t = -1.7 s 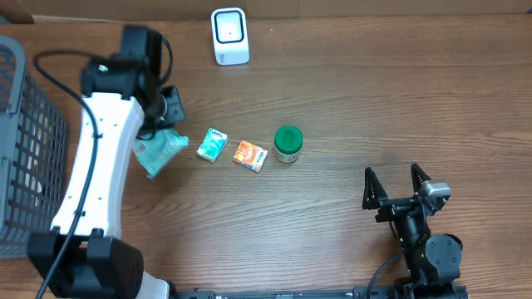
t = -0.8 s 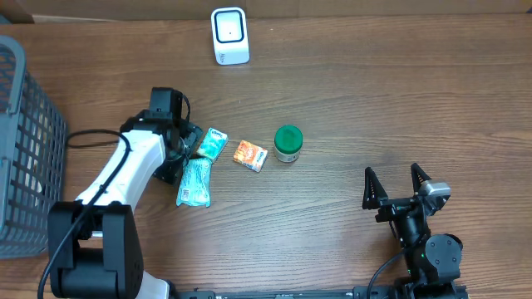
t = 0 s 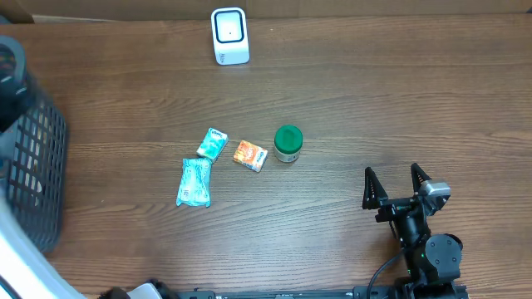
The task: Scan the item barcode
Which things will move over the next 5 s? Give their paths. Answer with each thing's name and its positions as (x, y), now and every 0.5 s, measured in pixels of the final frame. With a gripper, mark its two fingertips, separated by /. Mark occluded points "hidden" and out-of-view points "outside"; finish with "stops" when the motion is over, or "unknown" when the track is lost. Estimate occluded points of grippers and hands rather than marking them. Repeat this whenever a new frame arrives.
beige plastic bag: hidden hidden hidden hidden (25, 162) (25, 158) (24, 157) (19, 153) (13, 148) (12, 79) (94, 81)
robot's left gripper: outside/(10, 87) outside outside/(11, 141) (12, 150)/(36, 132) (16, 153)/(46, 137) outside/(33, 149) (17, 175)/(48, 157) (25, 168)/(32, 164) outside outside (104, 83)/(109, 81)

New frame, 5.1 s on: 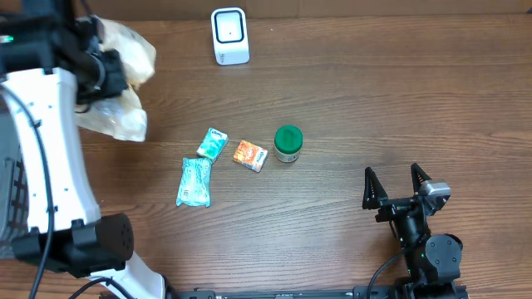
teal wipes pouch: (194, 182) (203, 185) (211, 187) (215, 189) stops
beige plastic bag: (115, 81) (151, 109) (187, 136) (203, 148) (193, 153) (187, 154) stops
small teal tissue pack: (213, 145) (221, 145) (229, 146) (236, 146) stops
small orange tissue pack: (250, 156) (253, 156) (256, 156) (260, 158) stops
robot's left gripper: (114, 91)/(120, 89) (153, 140)/(157, 139) (189, 150)/(193, 149) (208, 151)/(212, 150) (180, 159)/(200, 151) (146, 123)/(182, 111) (138, 101)/(186, 93) (136, 103)/(185, 105) stops
robot's right gripper: (370, 173)/(410, 166) (370, 173)/(410, 166) (370, 173)/(410, 166) (370, 173)/(410, 166) (370, 173)/(410, 166) (370, 173)/(410, 166) (370, 173)/(410, 166) (366, 174)/(405, 166) (351, 178)/(388, 160) (341, 139)/(377, 118) (324, 115)/(356, 94)

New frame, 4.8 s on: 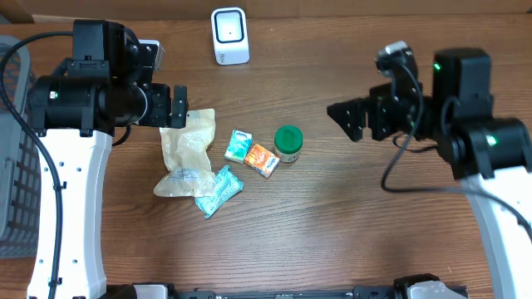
jar with green lid: (288, 144) (288, 144) (288, 144) (288, 143) (289, 142) (296, 137) (292, 136) (294, 136) (296, 135) stops
robot's right gripper: (331, 117)/(365, 97) (302, 124)/(332, 101) (276, 142)/(303, 115) (276, 150)/(301, 126) (281, 147)/(299, 131) (288, 135)/(310, 134) (275, 129)/(312, 137) (275, 132)/(307, 111) (281, 148)/(303, 123) (290, 138)/(307, 126) (291, 132)/(312, 132)

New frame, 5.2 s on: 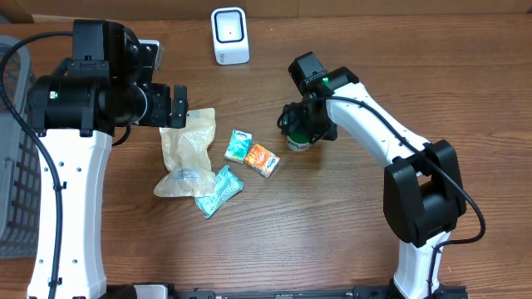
jar with green lid: (299, 133) (300, 133) (300, 133) (300, 133) (300, 133) (299, 132) (291, 128) (294, 108) (305, 87) (300, 101) (282, 114)
robot's right gripper: (287, 133)/(317, 135) (285, 127)/(315, 119) (288, 129)/(318, 117) (288, 130)/(318, 116) (287, 133)/(316, 118) (290, 135)/(313, 122) (289, 137)/(308, 128) (290, 100)/(304, 99) (320, 79)/(321, 81) (310, 100)/(312, 93) (290, 118)/(293, 105)

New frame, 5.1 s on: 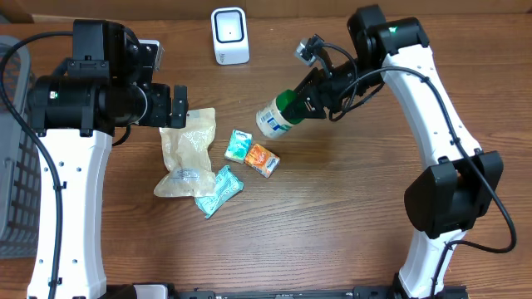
jar with green lid: (278, 115) (257, 27) hidden (239, 3) (247, 10) (240, 11) (244, 29) (310, 115) (359, 115) (363, 124) (362, 129)
robot's right gripper: (288, 116)/(291, 102) (254, 43)/(266, 19) (237, 14)/outside (240, 22)/outside (248, 30)/(245, 9) (242, 33)/(241, 11) (249, 49)/(258, 24) (306, 117)/(318, 100) (351, 107)/(370, 101) (353, 116)/(373, 112) (348, 128)/(382, 122)

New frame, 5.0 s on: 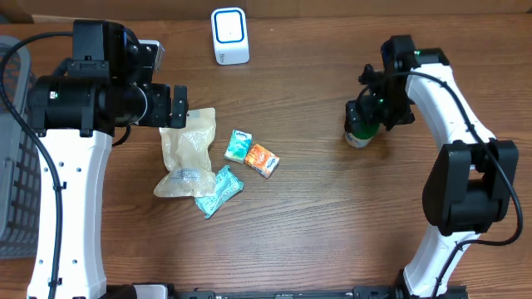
small orange tissue pack: (262, 160) (262, 160) (262, 160) (262, 160) (262, 160) (261, 159) (264, 152) (278, 118) (285, 102) (283, 114) (281, 122)
robot's right gripper: (348, 128)/(382, 122) (327, 79)/(358, 79) (284, 128)/(303, 124) (275, 149)/(287, 146) (272, 157)/(283, 156) (271, 162)/(274, 162) (275, 151)/(275, 151) (298, 109)/(298, 109) (298, 108)/(298, 108) (296, 127)/(296, 127) (293, 129)/(293, 129)

